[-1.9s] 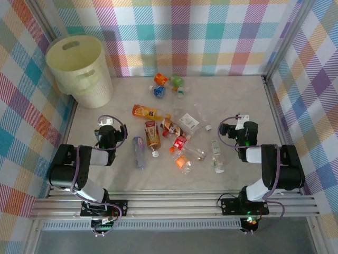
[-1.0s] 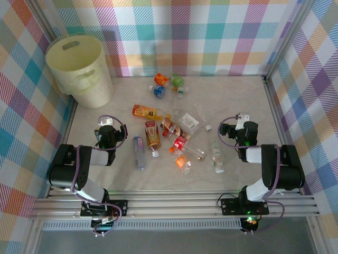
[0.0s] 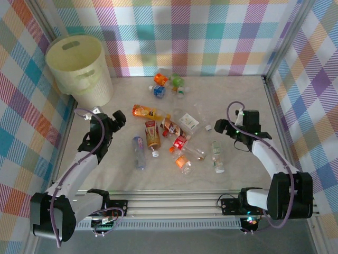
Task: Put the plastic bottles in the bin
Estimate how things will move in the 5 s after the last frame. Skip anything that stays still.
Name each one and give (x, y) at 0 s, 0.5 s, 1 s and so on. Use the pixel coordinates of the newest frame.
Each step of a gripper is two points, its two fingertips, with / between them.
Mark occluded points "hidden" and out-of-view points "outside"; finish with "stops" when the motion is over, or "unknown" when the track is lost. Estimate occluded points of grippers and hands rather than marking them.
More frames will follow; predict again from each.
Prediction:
clear bottle with green and white label: (217, 156) (218, 156) (218, 154) (212, 148) (195, 131) (182, 116) (177, 114) (176, 114) (148, 108) (124, 85) (100, 61)
robot's left gripper: (103, 124)/(119, 114) (113, 127)/(126, 116) (129, 125)/(141, 116) (151, 121)/(163, 117) (172, 117)/(178, 116) (182, 110)/(184, 109) (185, 108)/(185, 107) (180, 109)/(183, 107) (143, 105)/(154, 104) (103, 64)/(116, 61) (76, 42)/(88, 38)
robot's right gripper: (217, 125)/(232, 131) (206, 142)/(221, 144) (210, 143)/(223, 145) (214, 125)/(224, 127) (198, 101)/(203, 104) (185, 87)/(186, 90) (181, 88)/(182, 90) (181, 91)/(186, 96) (190, 102)/(203, 105) (191, 105)/(205, 108) (192, 106)/(206, 109)

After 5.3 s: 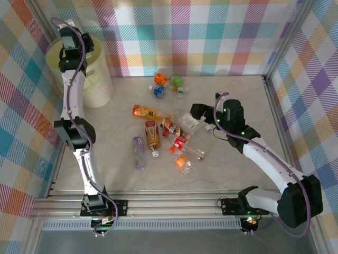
white bin with yellow liner: (80, 71) (86, 72) (91, 73) (94, 74) stops
robot's left gripper: (73, 41)/(84, 37) (88, 51)/(98, 48) (91, 63)/(100, 59) (99, 63)/(107, 58) (106, 64)/(113, 58) (106, 64)/(114, 57) (101, 64)/(113, 56) (94, 55)/(107, 46) (115, 67)/(126, 56) (125, 98)/(137, 88) (125, 114)/(137, 103)
robot's right gripper: (192, 107)/(207, 110) (193, 108)/(208, 112) (192, 111)/(207, 114) (191, 112)/(206, 114) (191, 112)/(206, 114) (191, 113)/(206, 115) (192, 114)/(207, 117) (193, 131)/(210, 130) (188, 154)/(204, 149) (180, 164)/(196, 155) (178, 174)/(192, 166)

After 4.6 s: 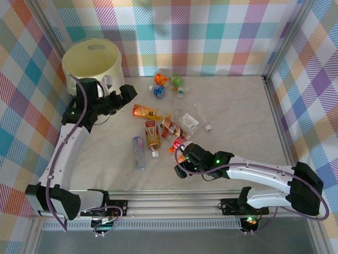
clear bottle with orange label and cap: (181, 161) (181, 161) (177, 159) (164, 128) (154, 123) (153, 121) (145, 109) (132, 91) (120, 74) (102, 56) (89, 49)
robot's left gripper: (125, 102)/(137, 92) (125, 114)/(137, 104) (127, 118)/(138, 108) (140, 119)/(152, 114) (150, 117)/(159, 115) (154, 116)/(158, 115) (148, 114)/(154, 112) (139, 104)/(147, 102) (119, 75)/(128, 73) (89, 45)/(99, 41) (76, 45)/(86, 42)
robot's right gripper: (178, 168)/(193, 159) (178, 174)/(192, 166) (178, 170)/(186, 165) (163, 140)/(171, 136) (151, 136)/(158, 130) (149, 132)/(155, 127) (146, 134)/(158, 124) (153, 129)/(169, 119) (164, 127)/(181, 118) (166, 125)/(184, 117) (170, 127)/(188, 119)

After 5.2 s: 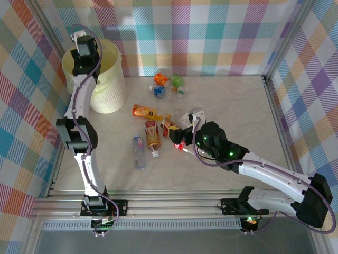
bluish clear bottle: (139, 153) (139, 153) (139, 153) (139, 153) (139, 153) (139, 153) (138, 153) (136, 153) (135, 154) (134, 153) (132, 149)
robot's left gripper: (75, 52)/(85, 49) (71, 59)/(82, 56) (66, 60)/(83, 53) (71, 54)/(90, 44) (98, 76)/(117, 67) (117, 122)/(134, 114) (126, 148)/(142, 140) (129, 149)/(143, 144) (129, 149)/(141, 145) (129, 149)/(138, 146) (128, 143)/(136, 141)
robot's right gripper: (171, 127)/(189, 120) (173, 126)/(191, 119) (176, 127)/(194, 121) (179, 126)/(198, 122) (177, 127)/(196, 123) (175, 127)/(193, 124) (174, 128)/(193, 125) (174, 129)/(192, 126) (171, 132)/(189, 128) (167, 132)/(184, 126) (159, 136)/(175, 127)

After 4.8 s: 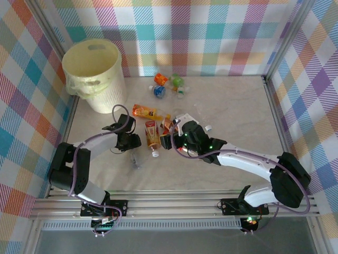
bluish clear bottle: (133, 152) (132, 145) (128, 132) (117, 102) (107, 71) (100, 61) (93, 51) (96, 57) (99, 62) hidden hidden
robot's left gripper: (129, 146)/(137, 144) (126, 139)/(134, 136) (125, 123)/(132, 120) (111, 87)/(118, 83) (93, 60)/(101, 54) (71, 39)/(78, 31) (76, 44)/(84, 38) (87, 56)/(95, 51) (90, 58)/(104, 51) (90, 57)/(106, 48) (95, 53)/(110, 43)
robot's right gripper: (162, 136)/(179, 128) (158, 135)/(174, 126) (155, 131)/(171, 122) (156, 128)/(172, 119) (159, 128)/(174, 119) (160, 129)/(175, 121) (162, 135)/(177, 127) (157, 134)/(173, 126) (158, 134)/(174, 127) (163, 131)/(181, 127) (166, 134)/(183, 130)

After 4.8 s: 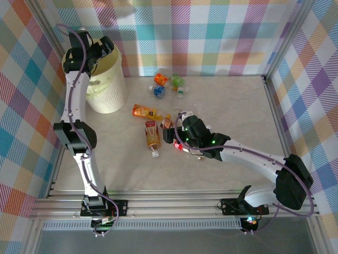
amber tea bottle with white cap: (153, 138) (153, 138) (152, 136) (152, 133) (151, 129) (151, 126) (151, 122) (150, 119) (145, 107) (129, 82) (107, 52)
robot's left gripper: (91, 53)/(107, 43) (106, 59)/(122, 50) (108, 98)/(123, 89) (108, 126)/(122, 115) (112, 129)/(125, 118) (128, 119)/(139, 111) (147, 117)/(155, 112) (149, 113)/(156, 109) (141, 103)/(150, 98) (117, 78)/(128, 72) (88, 45)/(97, 36)
robot's right gripper: (166, 131)/(184, 127) (158, 139)/(175, 136) (148, 143)/(165, 139) (145, 145)/(161, 141) (148, 144)/(159, 140) (147, 134)/(157, 129) (147, 136)/(155, 128) (147, 133)/(158, 125) (152, 134)/(166, 122) (161, 133)/(177, 122) (164, 132)/(180, 122)

